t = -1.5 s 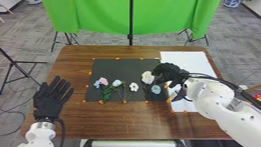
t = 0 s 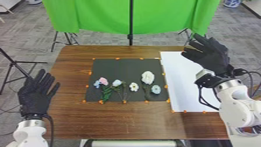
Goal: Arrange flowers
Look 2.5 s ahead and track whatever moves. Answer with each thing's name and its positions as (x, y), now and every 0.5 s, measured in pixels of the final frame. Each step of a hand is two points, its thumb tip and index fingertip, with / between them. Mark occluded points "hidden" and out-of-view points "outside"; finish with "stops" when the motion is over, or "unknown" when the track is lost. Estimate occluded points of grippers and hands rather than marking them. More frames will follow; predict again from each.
left robot hand: (29, 78)/(42, 70) (27, 77)/(41, 69) (25, 76)/(39, 68) (21, 71)/(36, 62) (13, 64)/(29, 55) (6, 65)/(22, 55)
right robot hand: (212, 38)/(195, 35) (213, 39)/(195, 36) (212, 38)/(194, 34) (211, 35)/(192, 32) (210, 30)/(190, 27) (211, 27)/(190, 24)

